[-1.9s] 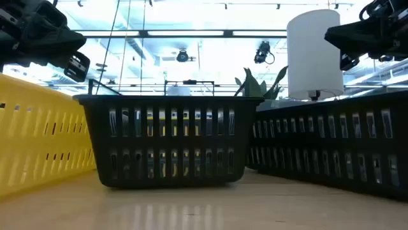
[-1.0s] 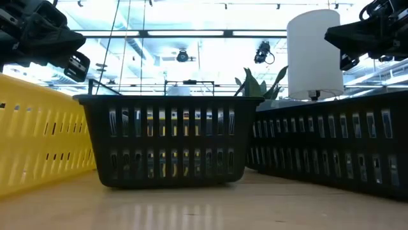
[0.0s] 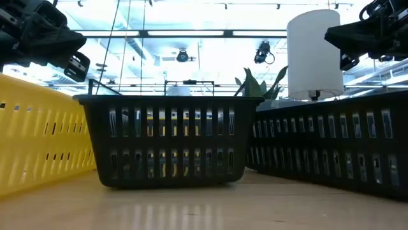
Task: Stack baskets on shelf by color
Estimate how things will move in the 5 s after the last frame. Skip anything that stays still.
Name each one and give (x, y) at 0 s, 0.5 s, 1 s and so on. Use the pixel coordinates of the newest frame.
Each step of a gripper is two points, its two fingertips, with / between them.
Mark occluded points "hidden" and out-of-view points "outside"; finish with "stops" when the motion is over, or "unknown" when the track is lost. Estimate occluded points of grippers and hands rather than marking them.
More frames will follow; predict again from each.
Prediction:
robot's right gripper: (326, 33)/(323, 36) (326, 33)/(323, 36) (326, 23)/(323, 27) outside/(330, 4) (331, 15)/(327, 22) (371, 57)/(366, 63) outside outside outside outside outside

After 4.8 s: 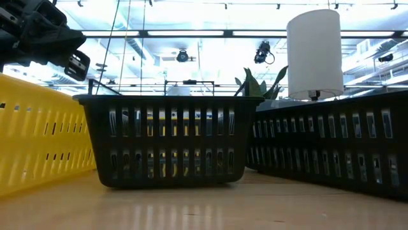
clear plastic bin: hidden hidden hidden hidden (390, 127) (391, 100) (385, 68) (366, 42) (349, 50) (341, 76) (341, 99)
robot's right gripper: outside outside outside outside outside outside outside outside (378, 59)/(377, 59) (356, 92)/(356, 92) (358, 109)/(358, 109)

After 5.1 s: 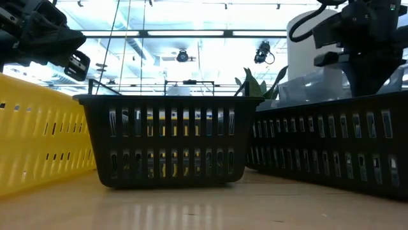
clear plastic bin: (342, 100) (341, 101) (344, 120) (347, 122) stops
robot's right gripper: (361, 109)/(360, 109) (360, 109)/(356, 109) (360, 96)/(345, 97) (360, 113)/(338, 110) outside/(395, 124) outside/(371, 75) (326, 88)/(301, 89) (312, 119)/(291, 113) (314, 131)/(293, 126) (311, 145)/(294, 140) (308, 147)/(302, 145)

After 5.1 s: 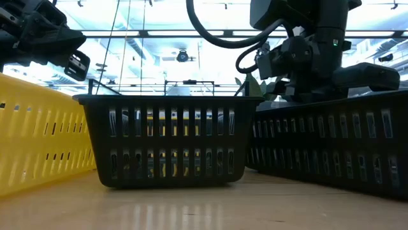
clear plastic bin: (274, 133) (274, 132) (274, 131) (266, 99) (278, 57) (304, 34) (335, 31) (351, 31) (356, 36) (358, 49) (359, 58)
robot's right gripper: (308, 147)/(305, 146) (311, 147)/(310, 147) (318, 146)/(317, 146) (304, 106)/(304, 106) (310, 52)/(310, 52) (351, 27)/(350, 27) (402, 16)/(401, 17) outside outside outside outside

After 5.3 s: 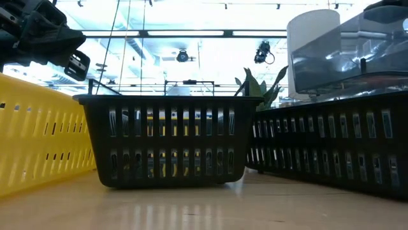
clear plastic bin: (349, 121) (352, 121) (354, 121) (357, 121) (359, 120) (360, 120) (360, 120) (360, 120) (359, 112) (357, 91) (355, 69)
clear plastic bin: (358, 56) (359, 62) (359, 67) (360, 73) (361, 90) (362, 97) (362, 97) (362, 98) (361, 92) (358, 72) (355, 52)

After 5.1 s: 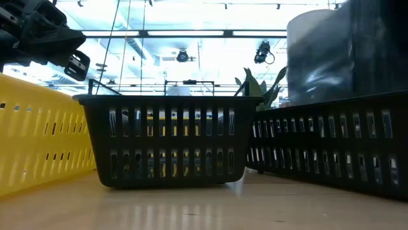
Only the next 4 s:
clear plastic bin: (354, 65) (301, 28) (236, 34) (212, 72) (214, 91) (215, 106) (215, 114) stops
clear plastic bin: (354, 49) (301, 16) (237, 24) (213, 63) (215, 83) (215, 99) (215, 107) stops
clear plastic bin: (353, 80) (298, 41) (234, 44) (211, 80) (213, 99) (214, 114) (215, 121) stops
robot's right gripper: outside outside (230, 20)/(229, 20) (209, 69)/(209, 69) (205, 89)/(205, 89) (209, 104)/(208, 104) (208, 111)/(207, 111) (211, 111)/(211, 111) (210, 111)/(212, 111)

